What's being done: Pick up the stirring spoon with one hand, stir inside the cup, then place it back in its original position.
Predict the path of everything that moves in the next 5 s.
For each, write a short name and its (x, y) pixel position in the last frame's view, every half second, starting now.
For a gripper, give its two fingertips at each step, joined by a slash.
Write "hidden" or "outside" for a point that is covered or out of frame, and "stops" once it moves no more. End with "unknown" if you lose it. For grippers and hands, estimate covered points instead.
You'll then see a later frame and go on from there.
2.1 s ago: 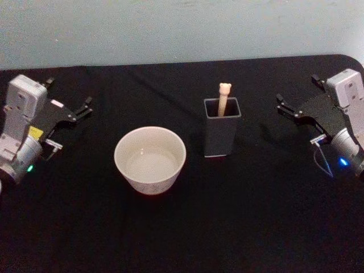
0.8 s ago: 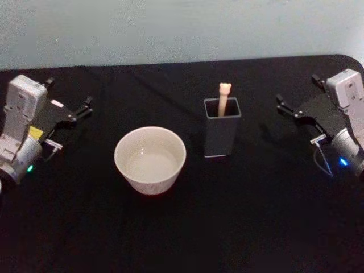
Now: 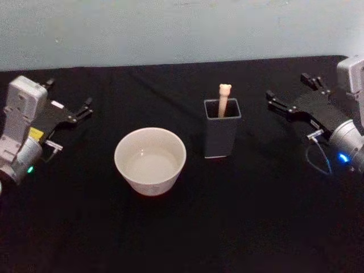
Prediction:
robot's right gripper: (271, 92)/(304, 75) (249, 92)/(279, 76) (227, 103)/(255, 85) (217, 97)/(245, 79) (211, 95)/(238, 78) (208, 95)/(236, 78) (210, 94)/(235, 79) (216, 90)/(229, 82) (220, 88)/(226, 84) (220, 88)/(226, 84) (218, 84)/(224, 80)

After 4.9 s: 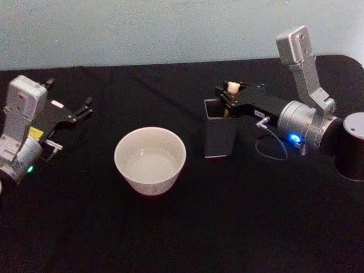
metal spoon with beige bear handle: (225, 117) (223, 99) (222, 82) (220, 63) (200, 64) (169, 85) (155, 109) (155, 126) (155, 134) (153, 135) (153, 137)
robot's right gripper: (219, 86)/(225, 83) (214, 66)/(220, 62) (213, 42)/(220, 37) (213, 19)/(221, 14) (188, 26)/(194, 20) (152, 50)/(158, 44) (135, 77)/(141, 70) (136, 99)/(141, 93) (135, 105)/(140, 98) (134, 108)/(139, 101) (132, 111)/(137, 104)

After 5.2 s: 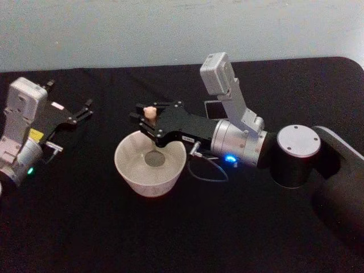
metal spoon with beige bear handle: (153, 138) (159, 140) (156, 149) (142, 151) (140, 140) (150, 135) (152, 142) (149, 149) (142, 144) (143, 137) (153, 135)
robot's right gripper: (133, 111)/(138, 105) (140, 112)/(145, 105) (136, 124)/(140, 117) (120, 127)/(124, 119) (116, 117)/(121, 110) (131, 109)/(135, 103) (139, 116)/(144, 109) (128, 126)/(133, 119) (117, 119)/(121, 112) (122, 111)/(127, 104) (135, 108)/(139, 101)

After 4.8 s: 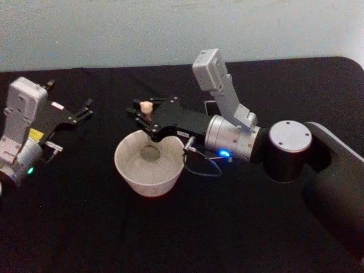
metal spoon with beige bear handle: (148, 133) (160, 138) (150, 139) (141, 141) (138, 138) (145, 133) (150, 129) (155, 110) (165, 78) (195, 63) (216, 66)
robot's right gripper: (129, 107)/(134, 100) (141, 110)/(145, 104) (134, 122)/(138, 115) (118, 124)/(123, 117) (114, 114)/(119, 107) (126, 107)/(131, 101) (130, 107)/(135, 100) (131, 79)/(137, 73) (139, 41)/(145, 34) (178, 19)/(185, 12) (203, 25)/(210, 19)

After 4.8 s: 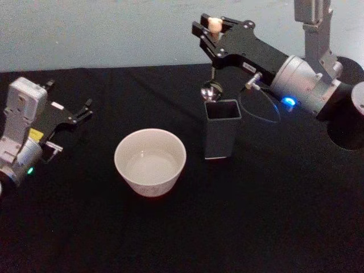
metal spoon with beige bear handle: (213, 63) (219, 70) (218, 82) (217, 95) (216, 107) (217, 112) (217, 116) (217, 118) (221, 119) (224, 119) (225, 119)
robot's right gripper: (196, 21)/(203, 15) (206, 30)/(213, 25) (207, 42)/(214, 37) (203, 62)/(209, 58) (204, 76)/(210, 71) (205, 82)/(211, 78) (207, 87)/(213, 83) (206, 88)/(213, 83) (199, 92)/(218, 78) (195, 95)/(222, 75) (212, 55)/(242, 36)

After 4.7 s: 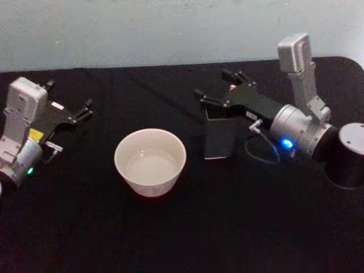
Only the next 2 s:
robot's right gripper: (197, 89)/(225, 69) (230, 40)/(263, 22) (254, 66)/(288, 55) (248, 86)/(280, 74) (248, 85)/(280, 73)

